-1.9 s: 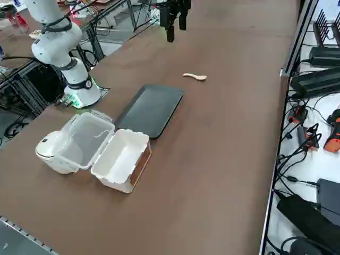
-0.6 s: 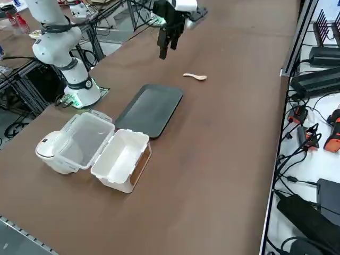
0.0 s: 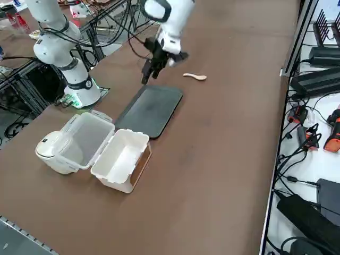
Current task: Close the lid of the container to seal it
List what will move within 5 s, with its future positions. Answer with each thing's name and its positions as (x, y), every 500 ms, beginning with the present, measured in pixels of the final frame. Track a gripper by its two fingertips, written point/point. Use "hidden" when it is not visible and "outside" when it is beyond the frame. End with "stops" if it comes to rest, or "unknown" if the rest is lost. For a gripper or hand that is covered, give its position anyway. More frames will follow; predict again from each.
translucent hinged container lid: (85, 139) (85, 139) (85, 139) (85, 139) (85, 139) (85, 139) (85, 139) (85, 139) (85, 136) (103, 141) (112, 146)
gripper: (143, 84)/(154, 79) (127, 94)/(136, 93) (117, 107)/(117, 107) (105, 119)/(105, 119) (97, 124)/(97, 124) (94, 123)/(95, 124) (91, 122)/(92, 122) (89, 123)/(89, 123) (88, 125)/(88, 125) (96, 114)/(96, 114) (104, 91)/(105, 91)

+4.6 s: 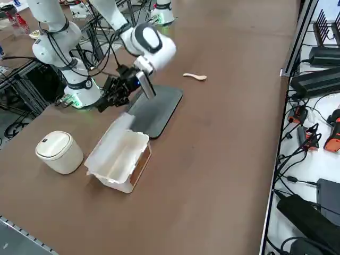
translucent hinged container lid: (109, 143) (113, 146) (117, 149) (118, 151) stops
gripper: (98, 108)/(98, 108) (108, 88)/(108, 89) (121, 90)/(122, 90) (131, 86)/(132, 86) (123, 120)/(123, 119) (131, 134)/(131, 133) (133, 145)/(133, 145) (134, 147)/(135, 146) (134, 145)/(134, 145) (126, 135)/(126, 135) (119, 141)/(119, 141)

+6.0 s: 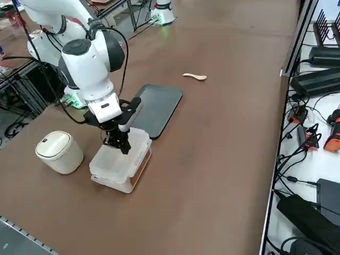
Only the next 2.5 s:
gripper: (127, 151)/(127, 151) (128, 149)/(128, 149) (124, 129)/(125, 128) (123, 92)/(124, 91) (139, 64)/(147, 55) (152, 44)/(166, 32)

